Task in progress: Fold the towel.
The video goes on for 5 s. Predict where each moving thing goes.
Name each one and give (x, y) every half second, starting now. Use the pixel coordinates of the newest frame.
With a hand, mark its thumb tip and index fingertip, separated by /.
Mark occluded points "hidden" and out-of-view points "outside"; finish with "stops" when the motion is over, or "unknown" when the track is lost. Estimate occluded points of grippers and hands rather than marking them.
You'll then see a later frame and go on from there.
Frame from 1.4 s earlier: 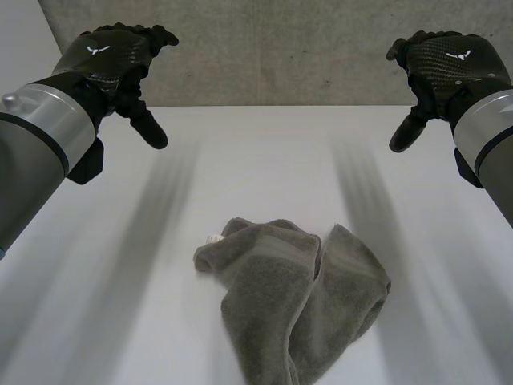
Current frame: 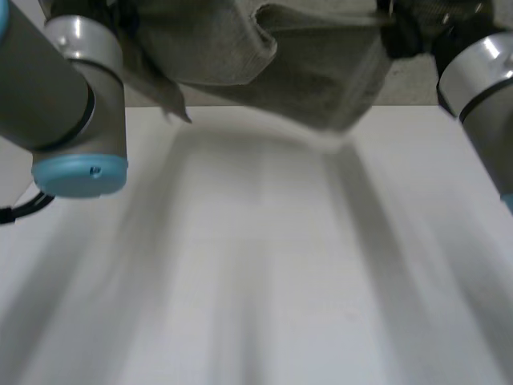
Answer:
gray towel: (258, 51) (250, 183) (245, 209) (244, 209) (249, 209) (252, 200) (277, 204) (281, 172) (248, 64) (259, 200) (261, 204)
left robot hand: (131, 29)/(136, 14) (132, 211)/(140, 163) (168, 271)/(199, 223) (180, 285)/(209, 257) (144, 253)/(166, 220) (116, 222)/(135, 183) (100, 187)/(117, 153) (90, 90)/(104, 67) (80, 55)/(87, 24) (126, 220)/(137, 186) (128, 201)/(139, 169)
right robot hand: (389, 50)/(383, 16) (362, 215)/(342, 184) (357, 257)/(335, 225) (355, 263)/(334, 231) (362, 256)/(342, 226) (376, 227)/(357, 194) (408, 170)/(391, 143) (439, 61)/(420, 39) (409, 82)/(387, 54) (374, 243)/(350, 217) (382, 215)/(360, 189)

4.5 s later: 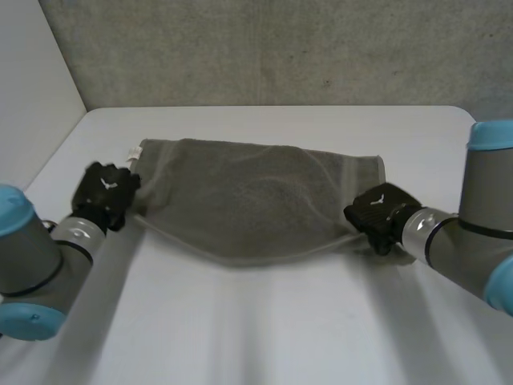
gray towel: (259, 200) (261, 204) (263, 209) (262, 214) (260, 219) (258, 222) (319, 230) (333, 231) (282, 231) (281, 231) (273, 233)
left robot hand: (126, 220)/(137, 186) (128, 201)/(139, 169) (130, 182)/(141, 151) (132, 185)/(143, 139) (133, 194)/(144, 129) (135, 206)/(145, 128) (135, 208)/(146, 129) (141, 209)/(153, 129) (175, 213)/(192, 135) (219, 218)/(241, 140) (227, 225)/(246, 147)
right robot hand: (374, 243)/(350, 217) (382, 215)/(360, 189) (390, 186)/(371, 160) (396, 203)/(378, 175) (403, 232)/(384, 202) (410, 253)/(390, 221) outside (435, 192)/(420, 162) (240, 260)/(226, 233) (355, 278)/(327, 215) (336, 271)/(311, 206)

